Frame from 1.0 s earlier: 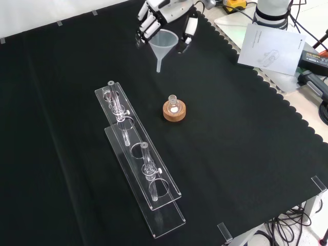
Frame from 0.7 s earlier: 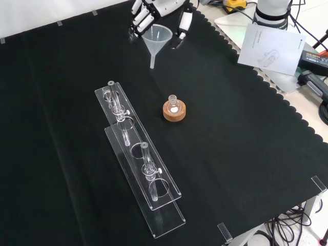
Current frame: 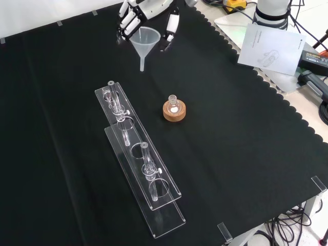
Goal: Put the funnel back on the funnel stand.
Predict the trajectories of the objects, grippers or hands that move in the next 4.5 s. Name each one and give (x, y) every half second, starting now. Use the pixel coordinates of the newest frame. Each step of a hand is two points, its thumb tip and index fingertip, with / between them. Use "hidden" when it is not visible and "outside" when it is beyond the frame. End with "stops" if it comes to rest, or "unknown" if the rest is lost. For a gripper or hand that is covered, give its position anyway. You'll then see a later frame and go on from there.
translucent plastic funnel: (145, 43) (127, 52) (119, 58) (113, 65) (108, 71) (107, 80) (108, 86) stops
five-fingered robot hand: (162, 50)/(119, 43) (146, 59)/(101, 52) (138, 66)/(93, 60) (132, 72)/(87, 67) (126, 78)/(82, 74) (126, 87)/(81, 86) (130, 89)/(81, 89) (137, 87)/(84, 87) (143, 66)/(90, 59) (157, 39)/(107, 26)

